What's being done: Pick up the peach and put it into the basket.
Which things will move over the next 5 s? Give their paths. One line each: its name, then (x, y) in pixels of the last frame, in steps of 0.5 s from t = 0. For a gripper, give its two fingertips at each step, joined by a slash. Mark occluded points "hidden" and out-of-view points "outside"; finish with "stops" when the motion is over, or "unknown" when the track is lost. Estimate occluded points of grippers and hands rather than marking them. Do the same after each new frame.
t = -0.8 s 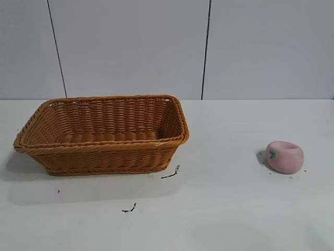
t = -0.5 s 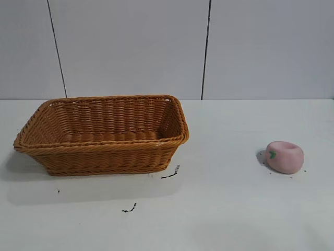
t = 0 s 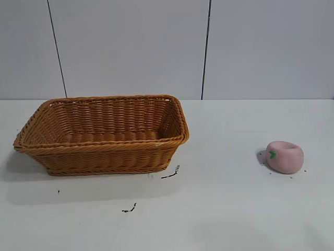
pink peach: (285, 157) (285, 157) (285, 157) (285, 157) (286, 155) (290, 140) (289, 79) (251, 20) (174, 79) (122, 127) (123, 135)
black robot gripper: outside outside (287, 116)/(333, 117) (276, 135)/(325, 135) (273, 155)/(309, 152) (287, 145)/(299, 138) (285, 83)/(297, 77) (246, 24)/(258, 18) (171, 83)/(181, 76) (115, 130)/(134, 121) (109, 118)/(152, 106)

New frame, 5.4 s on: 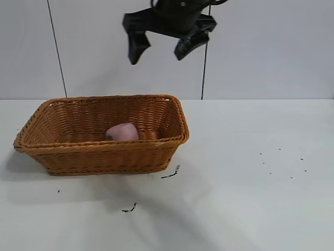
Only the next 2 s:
black robot gripper: (133, 64)/(179, 60) (240, 69)/(286, 69) (270, 81)/(317, 81) outside outside

